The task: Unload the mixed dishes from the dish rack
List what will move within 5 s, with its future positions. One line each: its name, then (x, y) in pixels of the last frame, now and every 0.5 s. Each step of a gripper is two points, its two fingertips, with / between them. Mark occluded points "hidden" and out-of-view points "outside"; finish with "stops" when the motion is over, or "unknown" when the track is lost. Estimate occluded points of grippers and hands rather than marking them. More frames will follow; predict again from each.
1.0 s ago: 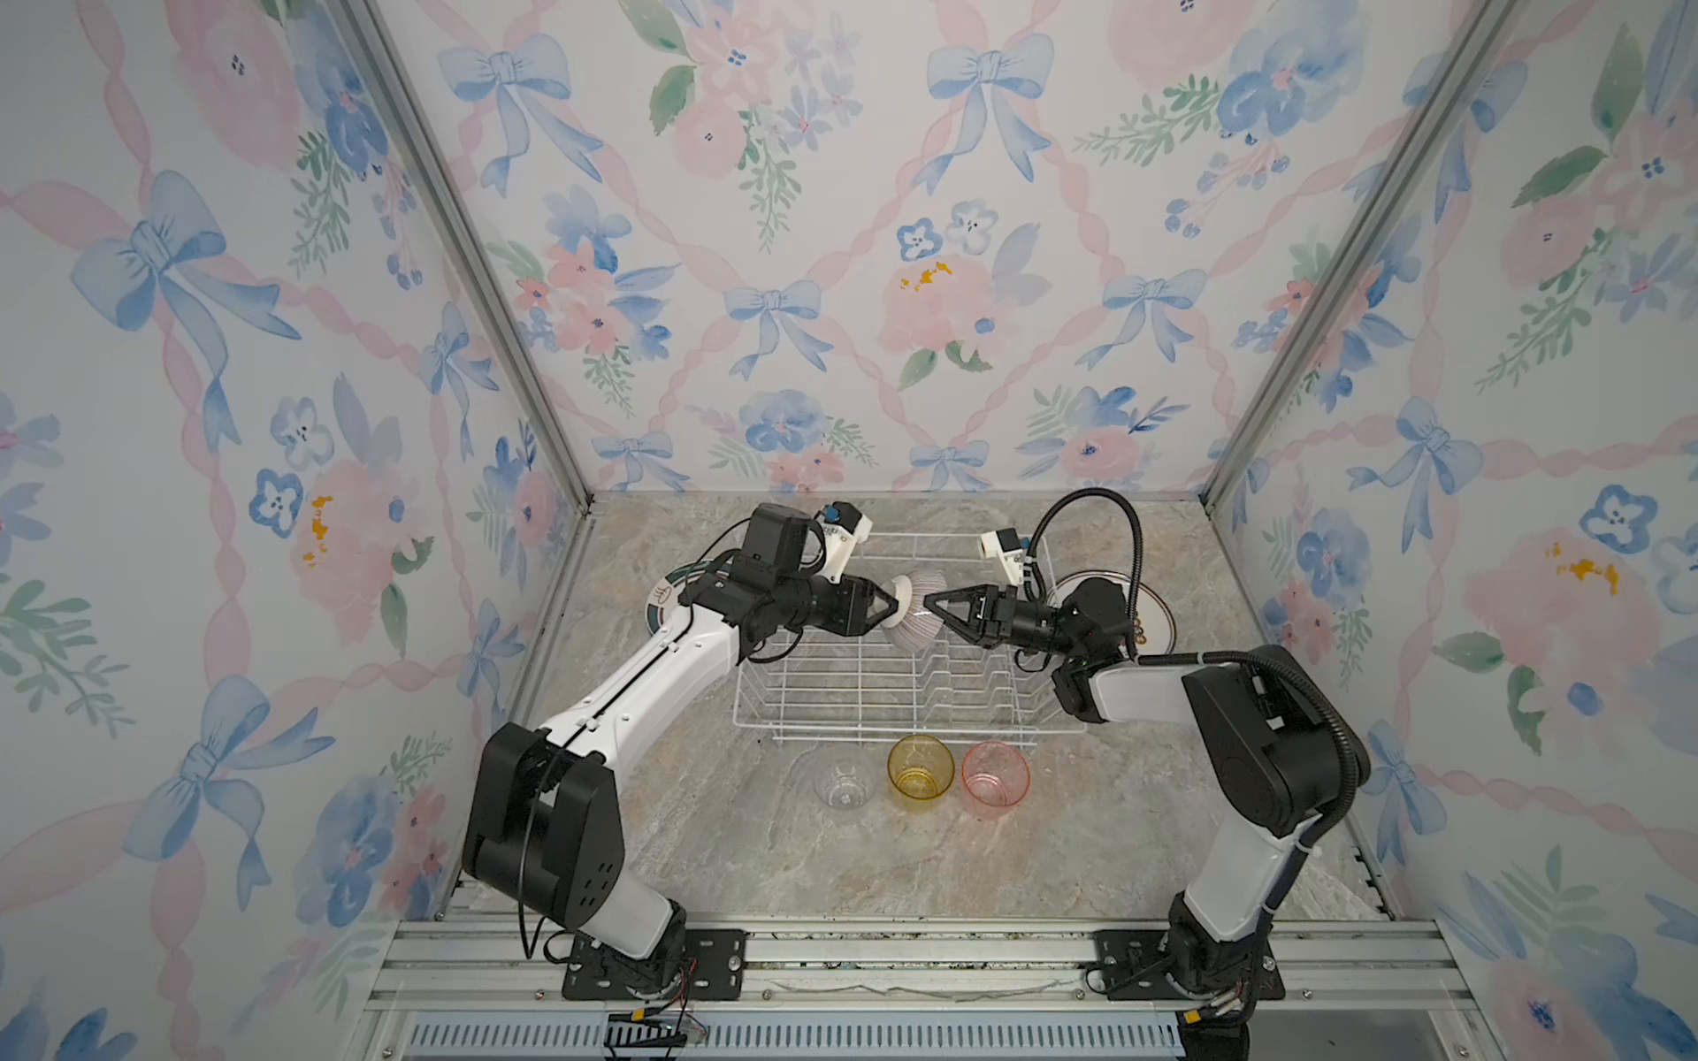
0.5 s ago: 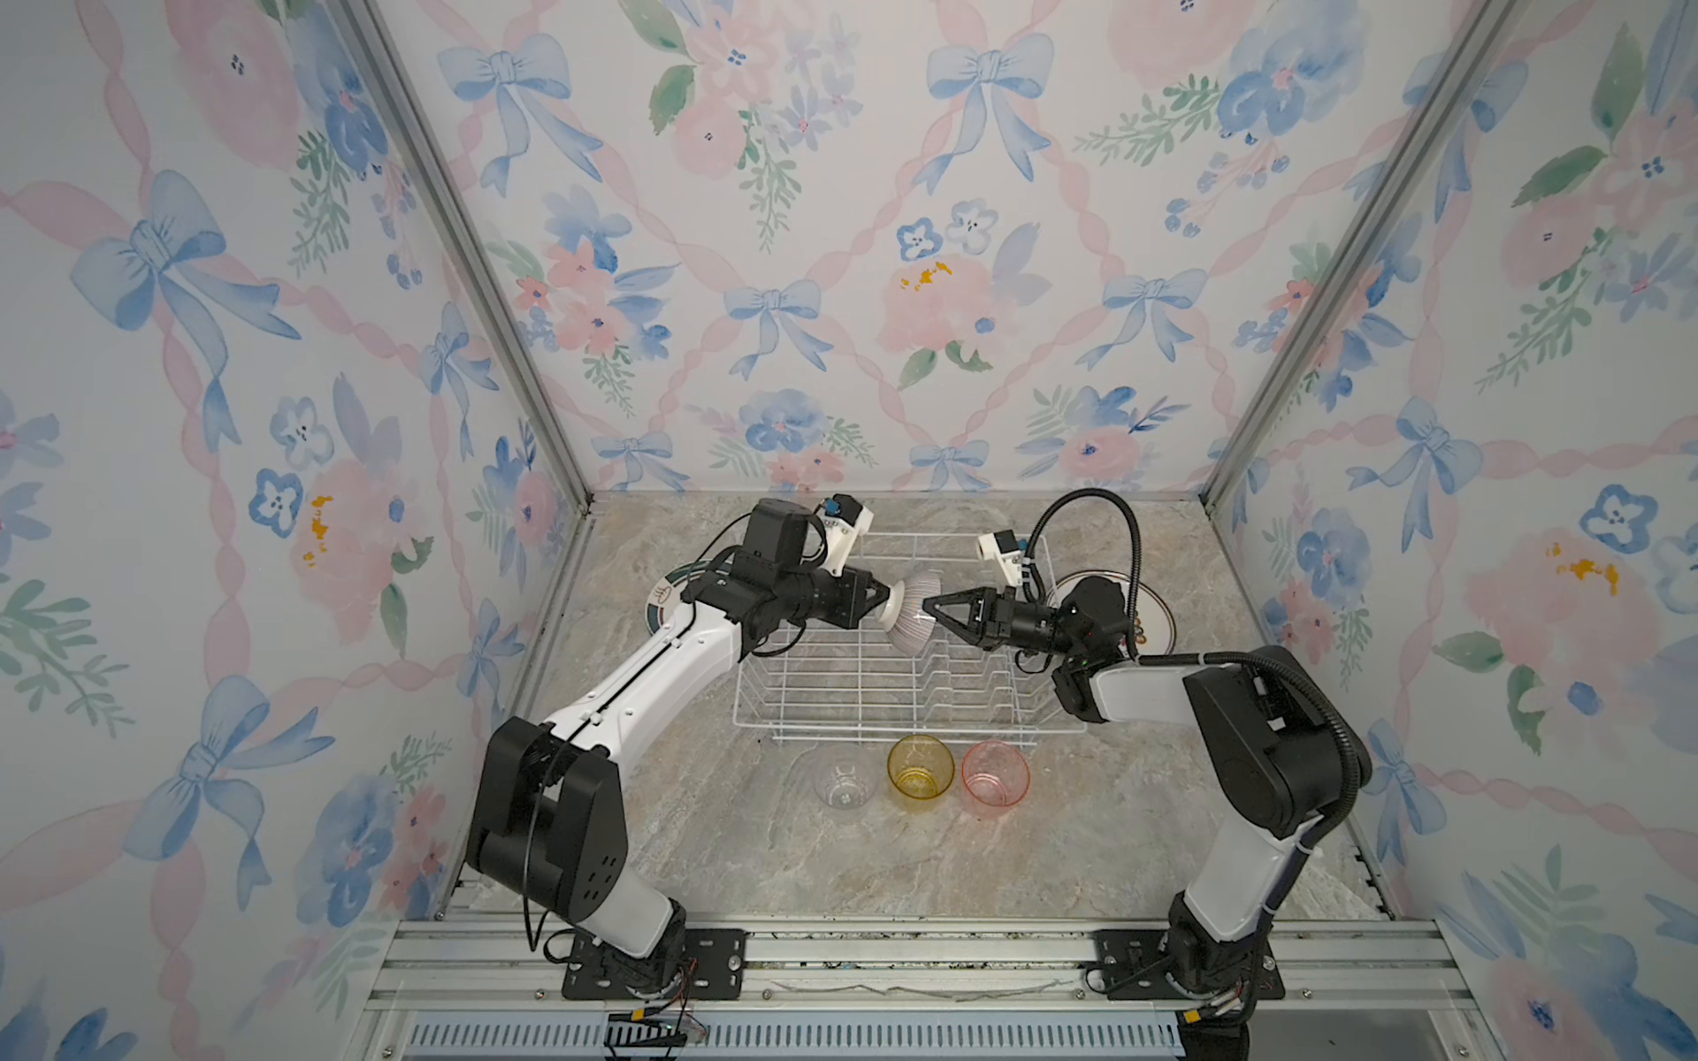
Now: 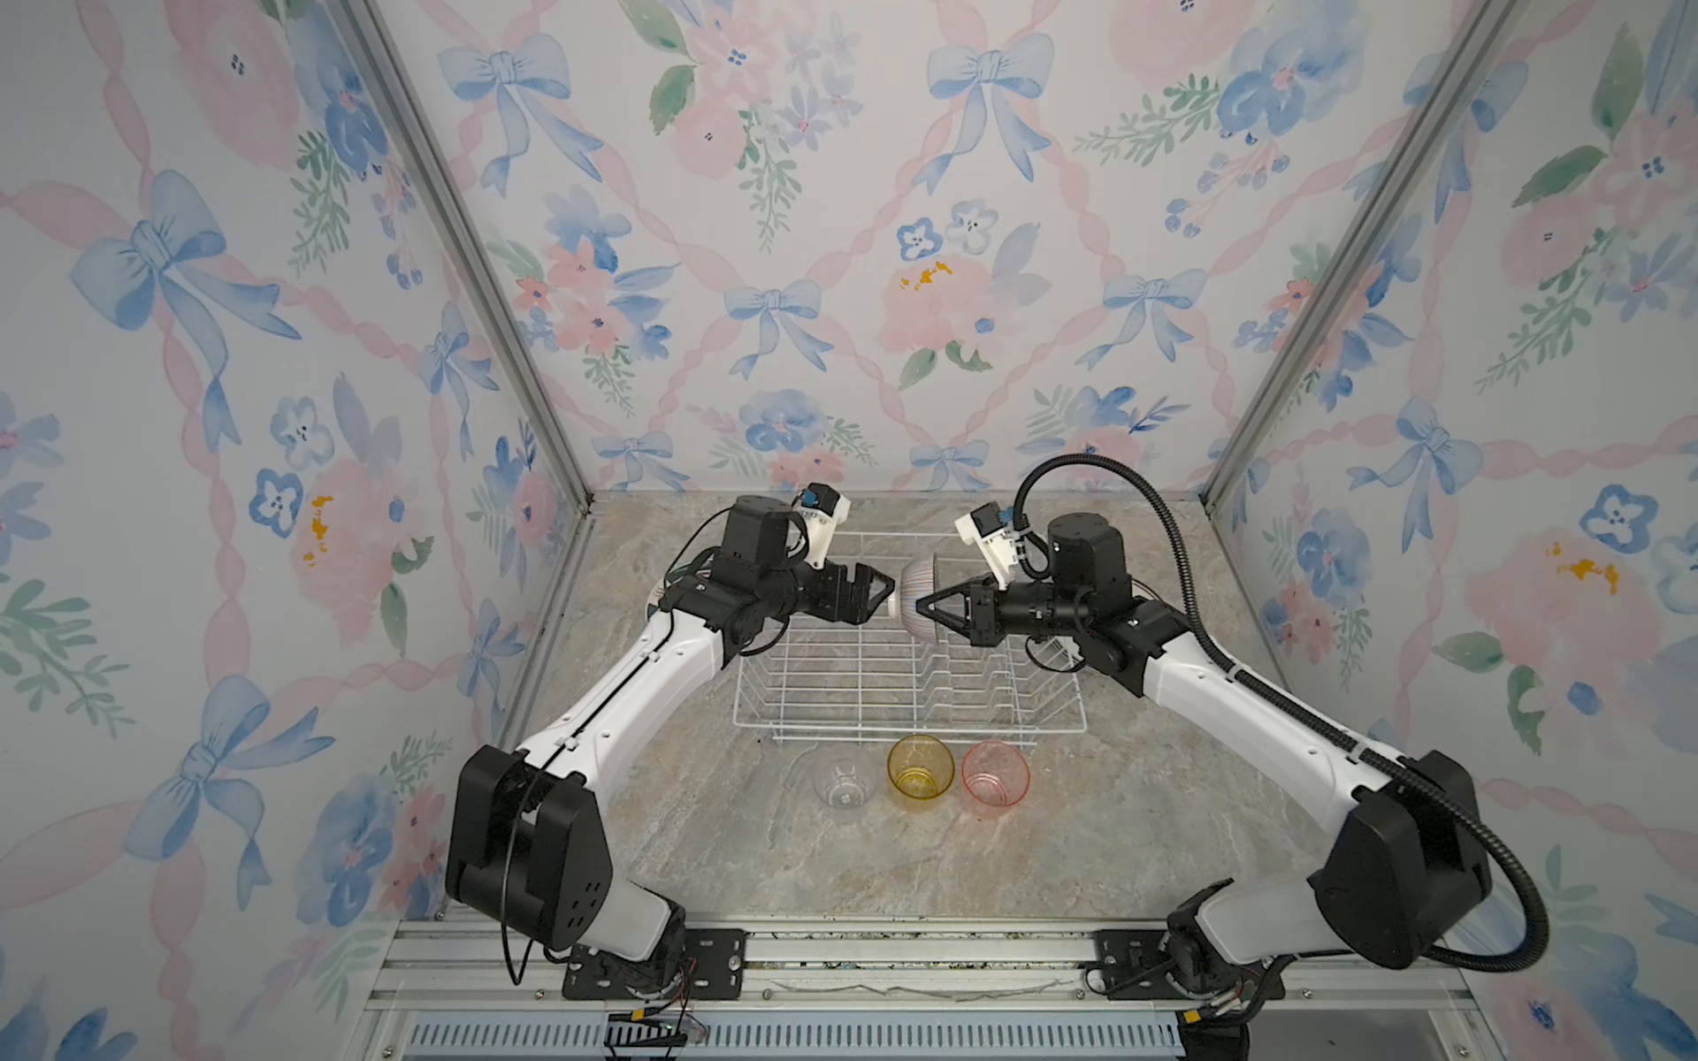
translucent purple bowl: (923, 594) (1000, 626) hidden hidden (1143, 732) stops
robot's left gripper: (840, 573)/(892, 586) (814, 561)/(873, 574) (806, 557)/(865, 571) (799, 557)/(858, 570) (790, 554)/(849, 567) (787, 553)/(846, 566) (787, 553)/(847, 566) (784, 552)/(844, 565) (740, 553)/(804, 558) (647, 583)/(721, 571) (605, 659)/(675, 633)
robot's right gripper: (917, 607)/(918, 606) (976, 652)/(978, 650) (1082, 649)/(1085, 648) (1115, 717)/(1117, 717) (1098, 731)/(1100, 730) (1101, 732)/(1103, 732) (1091, 729)/(1108, 727) (1086, 713)/(1108, 711) (1126, 641)/(1186, 646) (1150, 603)/(1225, 614) (1170, 593)/(1245, 608)

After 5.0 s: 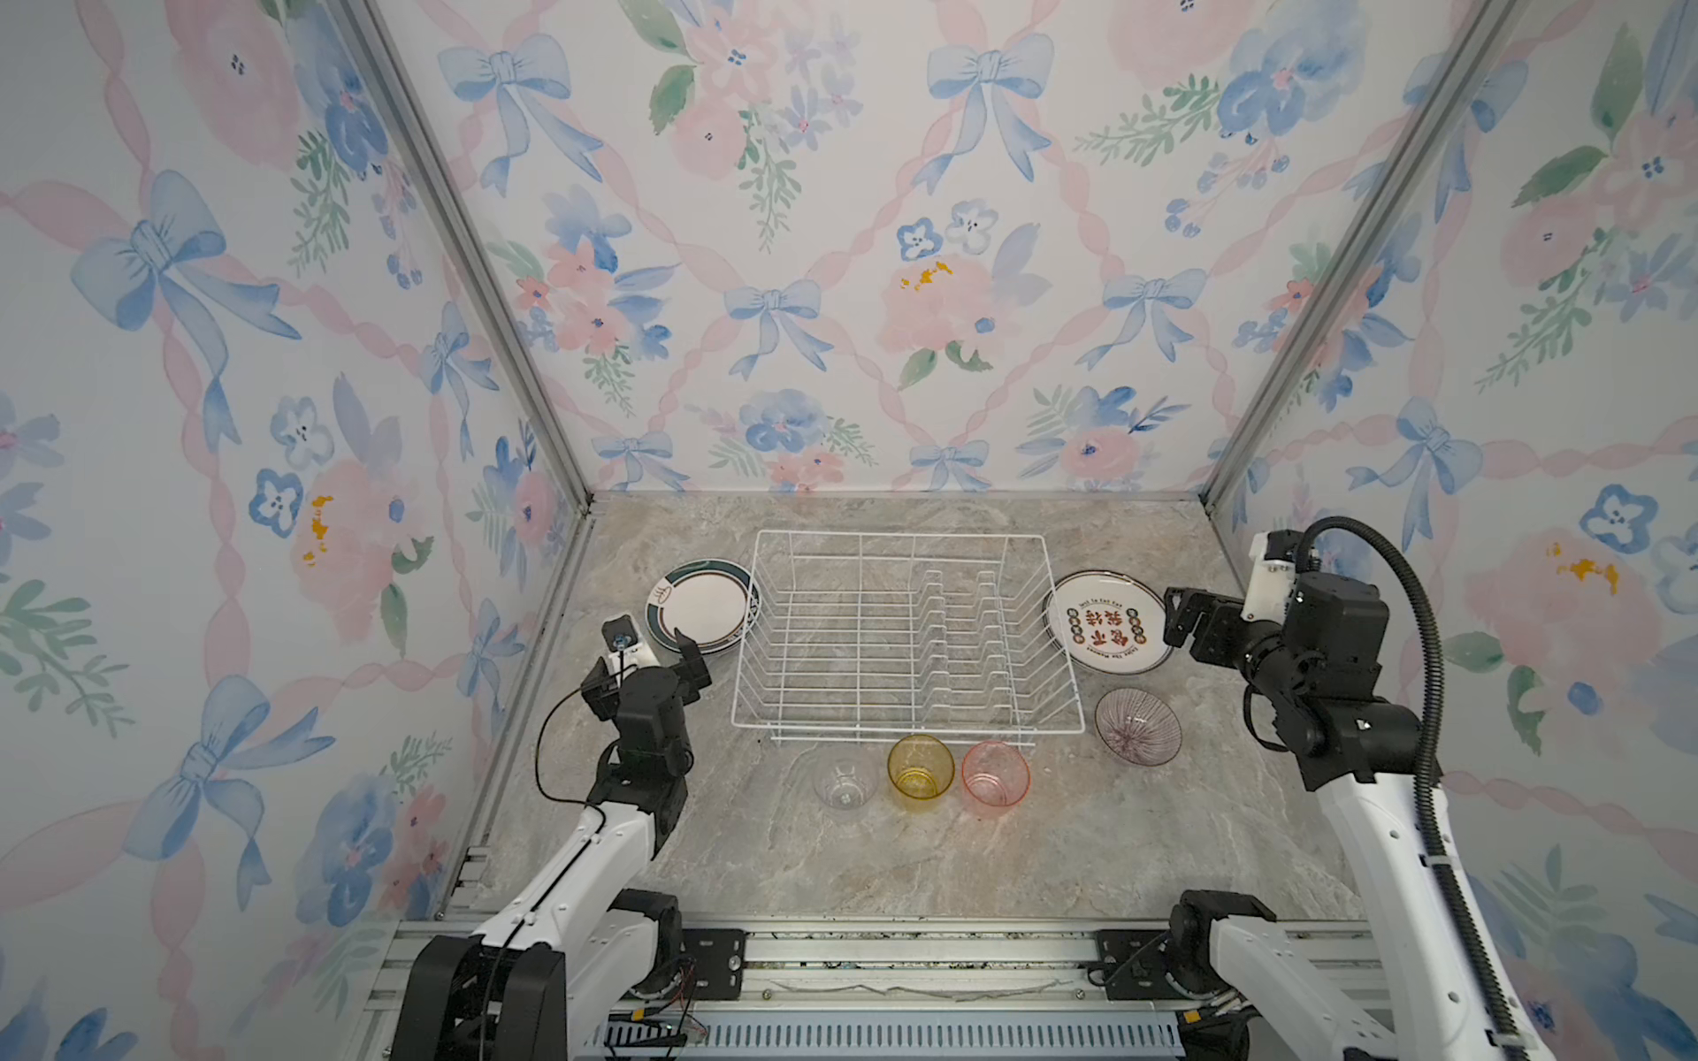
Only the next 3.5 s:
robot's left gripper: (605, 659)/(675, 633) (618, 669)/(686, 649) (648, 664)/(717, 658) (649, 654)/(719, 649) stops
robot's right gripper: (1170, 593)/(1245, 608) (1171, 599)/(1242, 617) (1169, 622)/(1240, 642) (1109, 656)/(1177, 663) (1102, 648)/(1169, 655) stops

